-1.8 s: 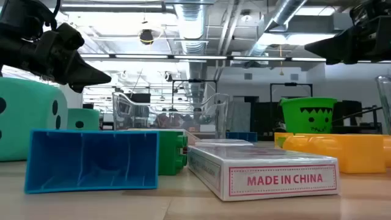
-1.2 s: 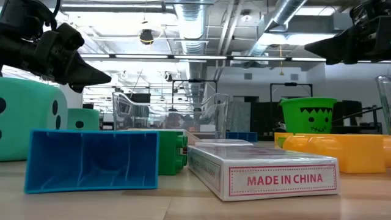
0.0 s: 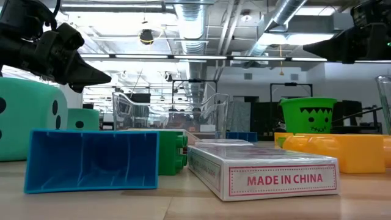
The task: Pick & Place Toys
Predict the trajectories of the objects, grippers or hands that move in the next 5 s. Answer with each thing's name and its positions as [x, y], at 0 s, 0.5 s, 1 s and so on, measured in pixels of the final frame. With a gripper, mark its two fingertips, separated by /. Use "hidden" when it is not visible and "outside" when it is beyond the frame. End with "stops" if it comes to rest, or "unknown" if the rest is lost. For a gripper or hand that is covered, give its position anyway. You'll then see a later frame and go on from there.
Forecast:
robot's left gripper: [111, 81]/[111, 81] [117, 44]/[116, 43] outside outside [105, 7]/outside [105, 9]/outside stops
robot's right gripper: [302, 48]/[302, 48] [312, 8]/[312, 8] [310, 10]/[310, 12] [305, 1]/[302, 17] [272, 47]/[283, 54] [275, 100]/[291, 103] [273, 115]/[291, 117] [277, 129]/[294, 130] [281, 144]/[299, 143] [283, 144]/[294, 143] [284, 144]/[293, 143]

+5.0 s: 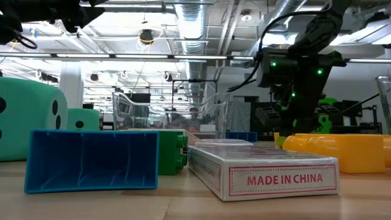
orange toy block: [286, 140] [280, 117] [296, 83] [311, 49] [325, 26] [339, 20] [314, 23] [253, 35] [225, 55] [215, 67] [210, 72]
robot's left gripper: [106, 9]/outside [106, 10]/outside [107, 11]/outside [101, 4]/outside [95, 4]/outside [103, 3]/outside [130, 9]/outside stops
robot's right gripper: [284, 144]/[293, 143] [278, 119]/[285, 118] [274, 78]/[280, 80] [294, 51]/[295, 57] [362, 2]/[356, 18] outside/[389, 29] [301, 26]/[300, 35] [249, 42]/[250, 45] [221, 66]/[223, 68] [215, 71]/[217, 73] [209, 73]/[211, 76]

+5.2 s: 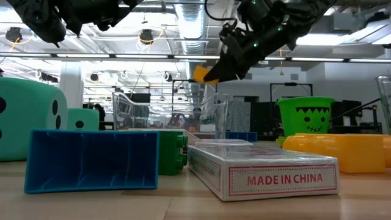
orange toy block: [206, 76] [206, 81] [196, 134] stops
lime green toy block: [290, 144] [290, 144] [290, 144] [290, 144] [290, 144] [290, 144] [290, 144] [290, 144] [289, 143] [282, 130] [252, 75]
robot's right gripper: [205, 79]/[207, 82] [206, 84]/[209, 86] [204, 81]/[208, 84] [208, 75]/[212, 79] [241, 64]/[244, 69] [272, 65]/[273, 71] [295, 101]/[293, 106] [307, 137]/[299, 133] [308, 156]/[301, 149] [298, 145]/[295, 142] [250, 66]/[250, 68]

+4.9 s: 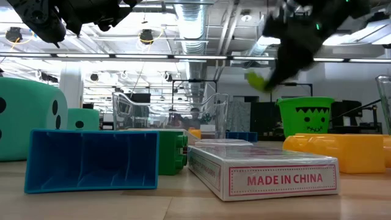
lime green toy block: [259, 82] [224, 45] [207, 66] [204, 86] [196, 137] stops
robot's right gripper: [261, 84]/[261, 86] [221, 51]/[222, 53] [206, 77]/[208, 78] [207, 79]/[210, 81] [207, 80]/[211, 81] [239, 80]/[241, 84] [293, 96]/[298, 99] [334, 112]/[349, 112] [367, 121]/[389, 118] [373, 130]/outside [374, 142]/outside

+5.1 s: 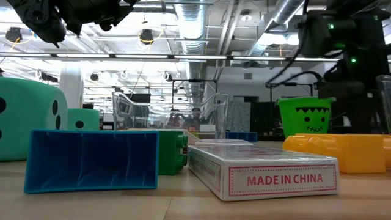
robot's right gripper: [363, 140]/[388, 136] [314, 132]/[336, 136] [292, 127]/[311, 131] [301, 120]/[324, 121] [301, 132]/[329, 135] [298, 135]/[322, 134] [293, 119]/[318, 123] [291, 121]/[318, 126] [287, 120]/[317, 124] [289, 121]/[320, 125] [291, 128]/[323, 134]

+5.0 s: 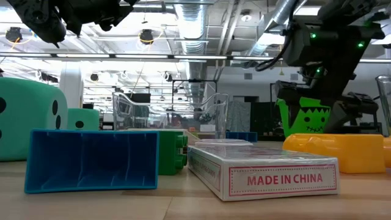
long orange toy block: [312, 142] [312, 142] [312, 142] [301, 133] [273, 108] [245, 84] [220, 74] [198, 72] [202, 78] [202, 78] [205, 79]
robot's left gripper: [133, 7]/outside [133, 6]/outside [133, 6]/outside [133, 6]/outside [133, 6]/outside [136, 10]/outside [139, 14]/[150, 4] stops
robot's right gripper: [291, 128]/[323, 134] [298, 147]/[331, 149] [300, 145]/[333, 146] [304, 145]/[328, 145] [276, 122]/[297, 122] [241, 81]/[256, 85] [199, 68]/[210, 79] [192, 70]/[202, 80] [196, 78]/[206, 85] [196, 78]/[206, 86] [199, 79]/[210, 86]

